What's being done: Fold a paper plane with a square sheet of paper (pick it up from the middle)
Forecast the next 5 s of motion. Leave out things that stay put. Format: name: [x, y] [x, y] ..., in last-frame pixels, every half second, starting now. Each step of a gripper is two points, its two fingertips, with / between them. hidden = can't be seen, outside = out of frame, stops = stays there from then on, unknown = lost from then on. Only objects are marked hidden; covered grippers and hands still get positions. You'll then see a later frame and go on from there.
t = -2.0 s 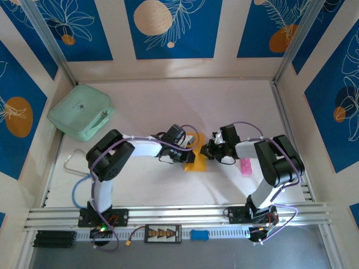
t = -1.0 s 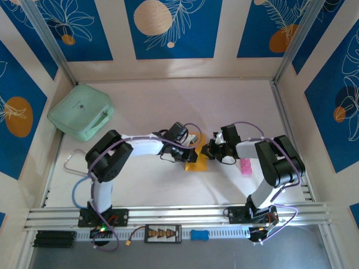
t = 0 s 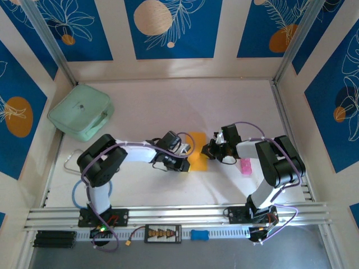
robot's left gripper: [189, 171]/[189, 171] [185, 166]/[186, 166] [195, 155]/[195, 155] [191, 160]/[192, 160] stops
robot's right gripper: [202, 153]/[202, 153] [202, 152]/[202, 153] [203, 149]/[206, 152] [201, 161]/[205, 164] [202, 163]/[207, 167] [199, 162]/[204, 166] [199, 154]/[204, 159] [201, 152]/[205, 157] [202, 150]/[205, 153] stops

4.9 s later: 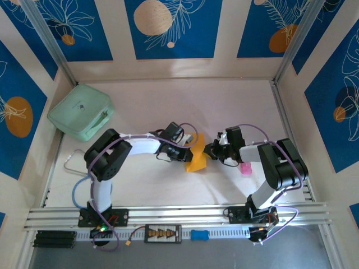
orange folded paper: [196, 152] [199, 151] [207, 145] [211, 145] [201, 148] [191, 152] stops
robot's left gripper: [190, 160]/[192, 160] [187, 151]/[190, 152] [178, 146]/[181, 147] [162, 141]/[166, 141] [141, 140]/[146, 138] [142, 142]/[147, 140] [160, 146]/[164, 144] [172, 150]/[176, 149] [174, 153]/[179, 151] [177, 156]/[181, 154] [179, 157]/[182, 156]
robot's right gripper: [203, 151]/[204, 152] [206, 148]/[206, 148] [212, 141]/[213, 142] [214, 140]/[215, 139] [201, 144]/[201, 144] [179, 152]/[187, 151] [198, 150]/[199, 151] [195, 154]/[195, 154] [195, 161]/[196, 161] stops

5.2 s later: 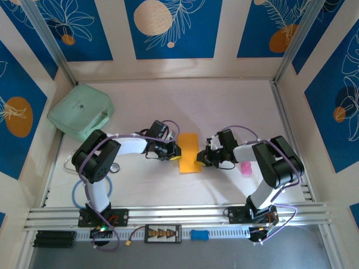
robot's left gripper: [179, 157]/[182, 156] [180, 156]/[181, 156] [180, 155]/[180, 155] [180, 154]/[181, 154] [180, 154]/[181, 154] [180, 154]/[181, 154] [180, 154]/[180, 154] [180, 155]/[180, 154] [169, 150]/[177, 145] [168, 148]/[175, 145] [177, 140]/[179, 139]
robot's right gripper: [195, 161]/[196, 161] [193, 159]/[196, 161] [189, 157]/[198, 154] [181, 171]/[187, 161] [181, 171]/[187, 161] [183, 169]/[188, 162] [184, 167]/[188, 162] [186, 165]/[186, 164] [185, 163]/[186, 163] [180, 161]/[181, 161] [181, 166]/[181, 166]

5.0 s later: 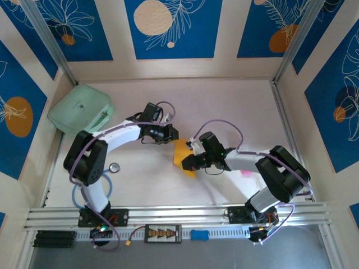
robot's left gripper: [177, 140]/[179, 139] [184, 143]/[185, 142] [184, 148]/[184, 148] stops
robot's right gripper: [181, 166]/[181, 166] [181, 166]/[181, 166] [183, 166]/[183, 166] [187, 163]/[188, 163] [189, 162]/[189, 162] stops

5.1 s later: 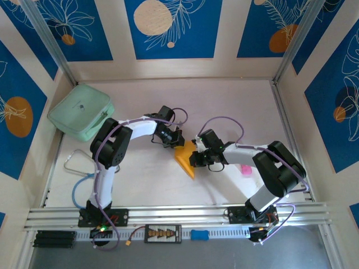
robot's left gripper: [184, 148]/[184, 148] [181, 146]/[185, 145] [178, 148]/[178, 148] [184, 157]/[184, 157] [186, 159]/[186, 159] [184, 162]/[185, 162] stops
robot's right gripper: [191, 163]/[191, 163] [191, 162]/[191, 162] [191, 162]/[191, 162] [191, 162]/[191, 162] [191, 162]/[191, 162] [191, 162]/[191, 162] [191, 162]/[191, 162] [191, 155]/[196, 155] [182, 170]/[183, 170] [184, 171]/[184, 171] [187, 174]/[188, 174]

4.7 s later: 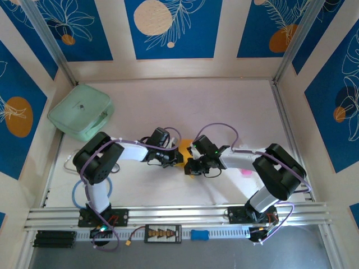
robot's left gripper: [184, 163]/[184, 163] [184, 163]/[184, 163] [184, 163]/[184, 163] [184, 163]/[185, 163] [184, 163]/[185, 163] [185, 164]/[185, 163] [185, 164]/[185, 163] [186, 163]/[186, 163] [184, 163]/[185, 163] [177, 157]/[177, 157] [171, 154]/[171, 154]
robot's right gripper: [186, 172]/[186, 172] [188, 175]/[189, 175] [191, 178]/[191, 179] [185, 170]/[185, 170] [188, 173]/[189, 173] [192, 176]/[193, 176] [189, 171]/[189, 171] stops

